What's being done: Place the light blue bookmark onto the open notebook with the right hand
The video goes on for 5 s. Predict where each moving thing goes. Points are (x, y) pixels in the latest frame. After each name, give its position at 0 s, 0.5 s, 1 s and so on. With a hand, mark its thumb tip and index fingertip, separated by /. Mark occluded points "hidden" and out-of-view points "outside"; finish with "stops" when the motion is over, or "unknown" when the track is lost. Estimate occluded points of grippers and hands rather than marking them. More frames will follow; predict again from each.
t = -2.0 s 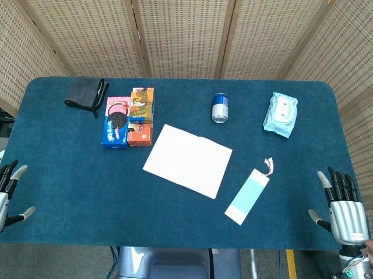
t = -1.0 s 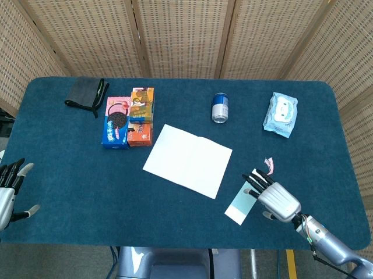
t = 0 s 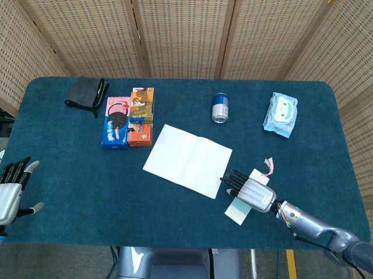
light blue bookmark with pink tassel: (247, 196) (247, 196) (247, 196) (247, 196) (250, 198) (246, 186) (230, 160) (203, 143) (184, 149) (182, 153) (178, 154)
left robot hand: (43, 204)/(38, 162) (43, 204)/(39, 162) (44, 204)/(40, 162) (44, 204)/(41, 162) (44, 204)/(41, 162) (44, 204)/(40, 162) (43, 200)/(37, 158) (42, 195)/(36, 153) stops
right robot hand: (241, 201)/(227, 191) (243, 201)/(234, 192) (242, 200)/(234, 193) (239, 199)/(233, 193) (239, 199)/(235, 196) (235, 188)/(231, 185) (218, 162)/(214, 159) (189, 145)/(185, 142) (169, 153)/(164, 150) (167, 158)/(163, 155) (166, 161)/(157, 153)

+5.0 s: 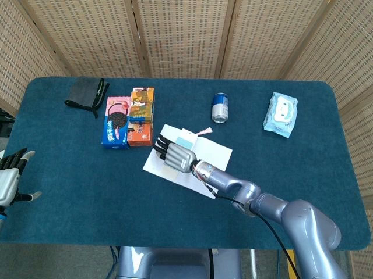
right robot hand: (166, 161)/(157, 153) (177, 156)/(162, 143) (188, 170)/(175, 158) (181, 175)/(168, 165) (180, 179)/(166, 169) (182, 181)/(168, 171) (183, 177)/(169, 168) (182, 177)/(169, 167) (181, 179)/(167, 170) stops

